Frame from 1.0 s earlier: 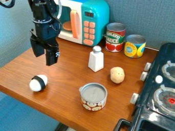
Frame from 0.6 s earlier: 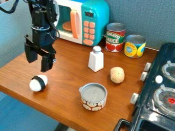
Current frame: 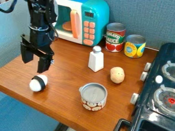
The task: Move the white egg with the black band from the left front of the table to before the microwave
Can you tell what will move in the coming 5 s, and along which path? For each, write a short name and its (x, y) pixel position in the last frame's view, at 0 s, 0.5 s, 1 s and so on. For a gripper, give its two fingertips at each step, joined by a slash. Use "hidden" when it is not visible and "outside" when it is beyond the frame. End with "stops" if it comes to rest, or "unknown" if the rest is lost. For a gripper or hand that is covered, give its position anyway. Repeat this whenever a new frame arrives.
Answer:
white egg with black band: (39, 83) (39, 83) (36, 81) (37, 81) (44, 60) (54, 50) (60, 52) (61, 53) (62, 53) stops
black robot gripper: (28, 62)/(43, 72) (27, 72)/(42, 82) (25, 83)/(39, 91) (29, 85)/(41, 90) (38, 65)/(49, 70) (48, 55)/(59, 59) (55, 57)/(65, 60) (53, 58)/(66, 61) (46, 57)/(61, 61) (46, 54)/(62, 60) (52, 55)/(68, 61)

